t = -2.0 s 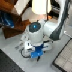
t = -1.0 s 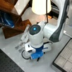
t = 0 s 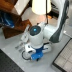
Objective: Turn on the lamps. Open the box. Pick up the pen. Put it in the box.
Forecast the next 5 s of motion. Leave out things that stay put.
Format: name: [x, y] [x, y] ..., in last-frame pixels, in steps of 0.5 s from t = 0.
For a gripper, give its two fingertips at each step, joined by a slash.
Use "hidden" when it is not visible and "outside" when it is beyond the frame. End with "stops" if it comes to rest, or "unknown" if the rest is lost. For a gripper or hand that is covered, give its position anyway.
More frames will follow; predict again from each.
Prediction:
black pen: [39, 57] [39, 57] [39, 57] [39, 57] [39, 57] [39, 57] [39, 57] [39, 57] [39, 56] [39, 55] [40, 54]
gripper: [39, 55]/[39, 55] [39, 55]/[39, 55] [37, 56]/[42, 55] [35, 56]/[44, 54] [35, 56]/[44, 54] [35, 57]/[44, 54] [35, 57]/[44, 54] [35, 56]/[42, 55] [38, 56]/[39, 55] [38, 56]/[40, 55] [39, 53]/[40, 53]

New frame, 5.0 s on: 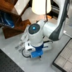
black pen: [40, 54] [41, 50] [42, 46] [44, 42] [48, 41] [51, 41] [57, 43] [65, 46] [70, 50] [71, 54] [71, 57]
gripper: [39, 53]/[40, 53] [40, 48]/[41, 48] [41, 44]/[42, 44] [43, 41]/[45, 41] [47, 40]/[48, 40] [51, 39]/[52, 40] [57, 41]/[58, 42] [64, 43]/[66, 44] [71, 49]/outside outside outside

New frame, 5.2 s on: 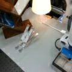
gripper: outside outside [70, 54]/outside [67, 52]/outside [65, 46]/outside [55, 35]/[65, 42] [45, 30]/[54, 36] [40, 28]/[49, 34] [40, 27]/[47, 32] [43, 28]/[45, 30] [44, 29]/[44, 29]

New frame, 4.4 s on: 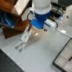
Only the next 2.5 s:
gripper: [43, 29]/[45, 30] [44, 29]/[44, 29] [45, 28]/[45, 28] [45, 27]/[45, 27] [45, 28]/[45, 28] [43, 26]/[48, 29]

